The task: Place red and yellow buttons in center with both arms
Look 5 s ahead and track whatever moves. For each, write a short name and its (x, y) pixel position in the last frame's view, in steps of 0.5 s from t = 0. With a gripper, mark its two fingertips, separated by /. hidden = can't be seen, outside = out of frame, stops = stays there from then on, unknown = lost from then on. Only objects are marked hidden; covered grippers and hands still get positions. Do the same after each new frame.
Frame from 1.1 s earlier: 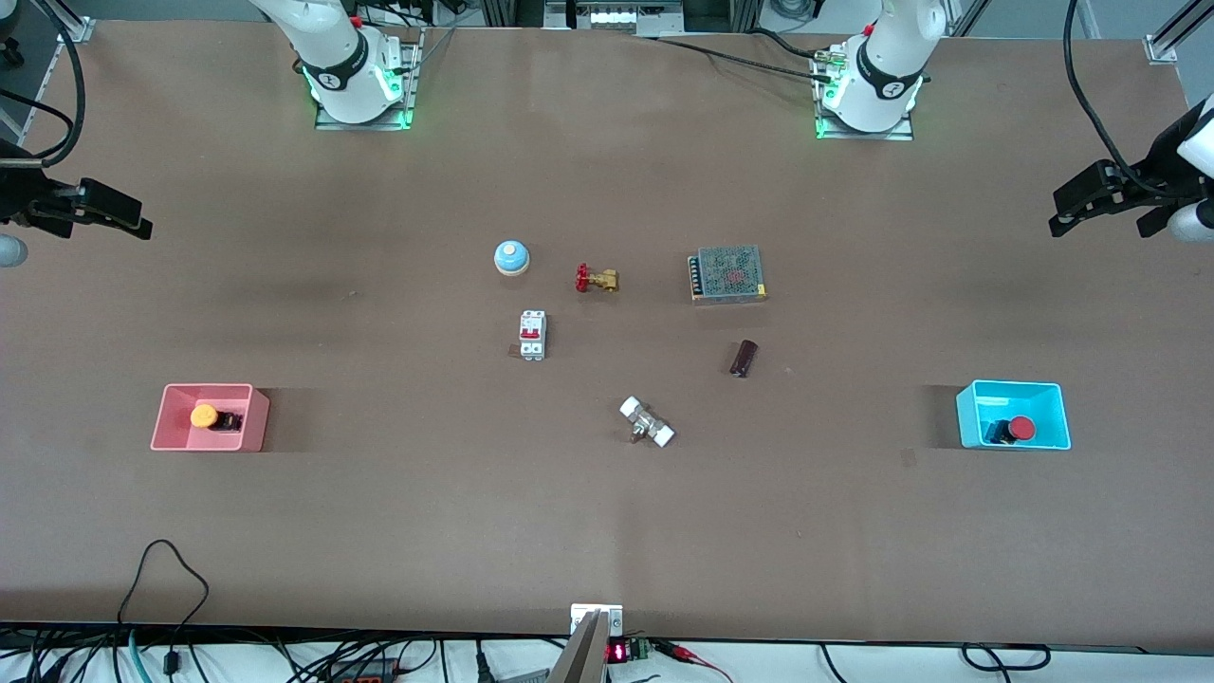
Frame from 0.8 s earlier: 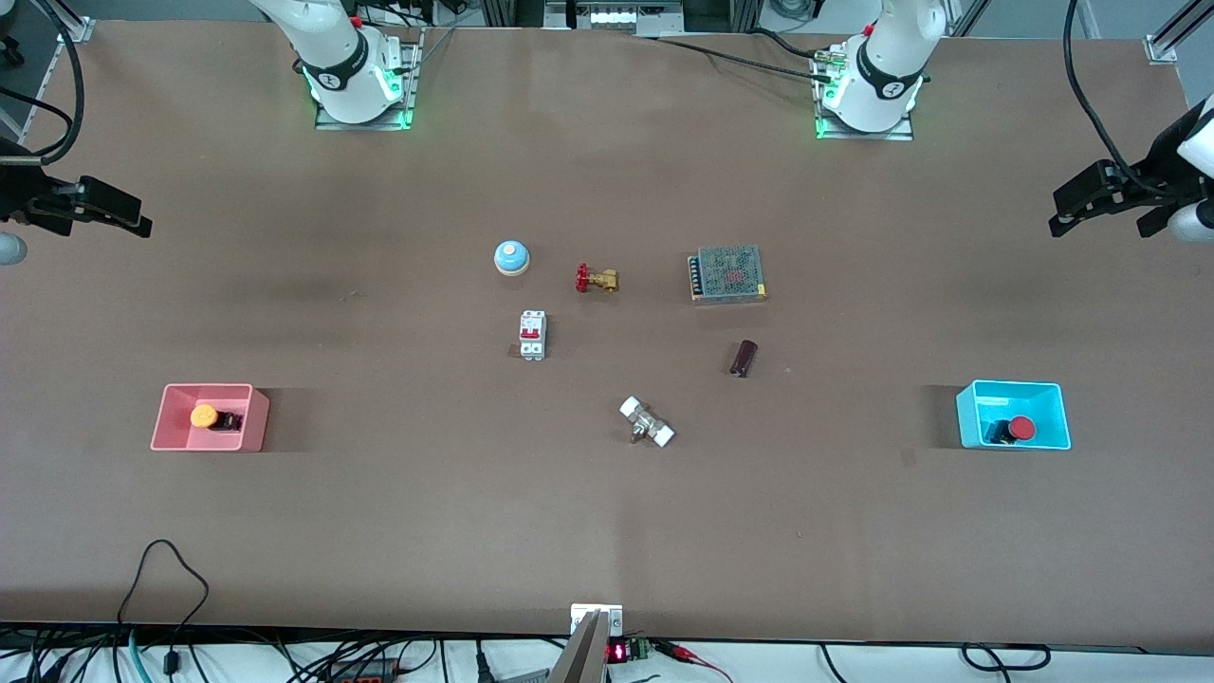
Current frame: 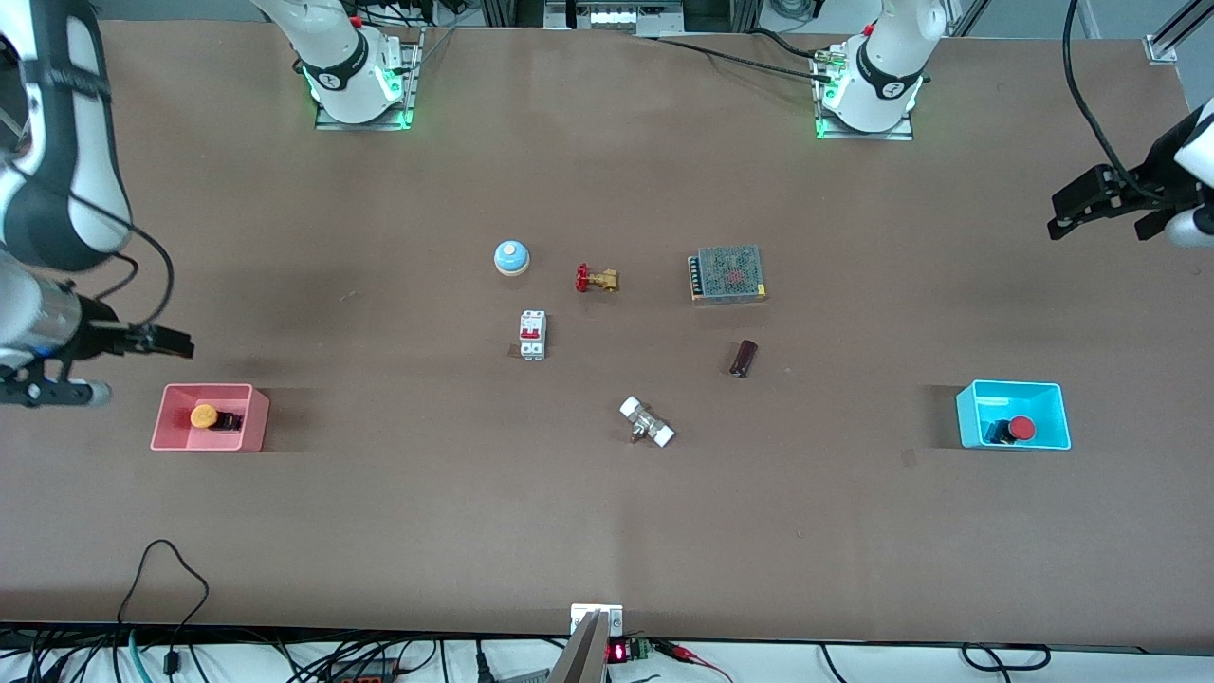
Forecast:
yellow push button: (214, 417) (214, 417) (214, 417) (214, 417) (214, 417) (214, 417) (207, 415) (187, 404) (327, 403) (396, 399) (411, 397)
red push button: (1013, 431) (1013, 431) (1013, 431) (1013, 431) (1013, 431) (1013, 431) (1013, 431) (1014, 431) (1045, 414) (1002, 389) (945, 381)
robot's left gripper: (1052, 233)/(1133, 234) (1050, 299)/(1123, 300) (1049, 371)/(1115, 373) (1019, 407)/(1078, 411) (996, 413)/(1052, 419) (992, 419)/(1041, 424) (1003, 427)/(1036, 430) (1008, 428)/(1032, 430) (1051, 411)/(1079, 414) (998, 381)/(1026, 382) (915, 378)/(940, 377)
robot's right gripper: (124, 348)/(187, 351) (151, 403)/(209, 403) (169, 418)/(224, 416) (181, 416)/(235, 414) (185, 421)/(238, 419) (193, 421)/(229, 420) (196, 422)/(218, 421) (174, 413)/(198, 410) (336, 407)/(358, 406) (381, 403)/(402, 402) (411, 402)/(431, 401)

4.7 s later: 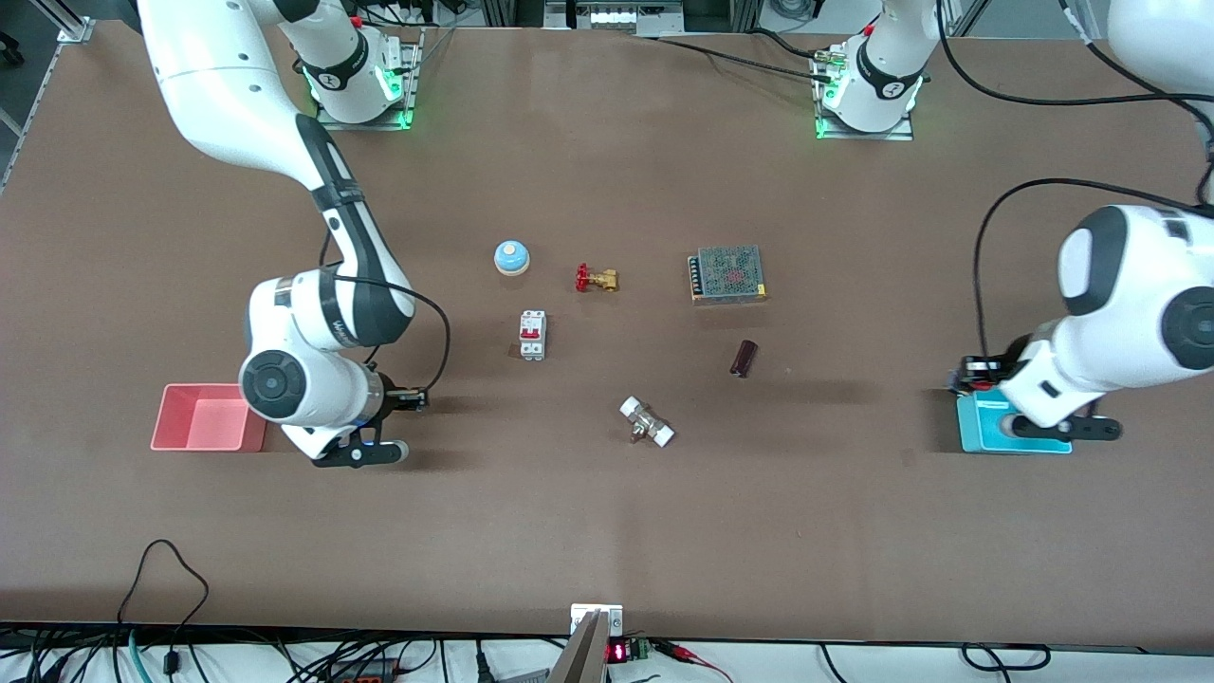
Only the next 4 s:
red push button: (971, 381) (931, 381) (891, 380) (873, 381) stops
robot's left gripper: (965, 377)/(992, 377) (901, 376)/(925, 376) (879, 376)/(903, 376) (869, 376)/(892, 376) (877, 388)/(919, 388) (919, 382)/(978, 380) (958, 356)/(1027, 350) (1014, 297)/(1091, 292) (1032, 250)/(1110, 248)
robot's right gripper: (393, 404)/(413, 402) (412, 402)/(435, 401) (392, 409)/(444, 409) (327, 386)/(386, 389) (245, 331)/(310, 336) (138, 294)/(206, 304) (72, 277)/(145, 278) (80, 263)/(152, 264) (73, 238)/(145, 240)

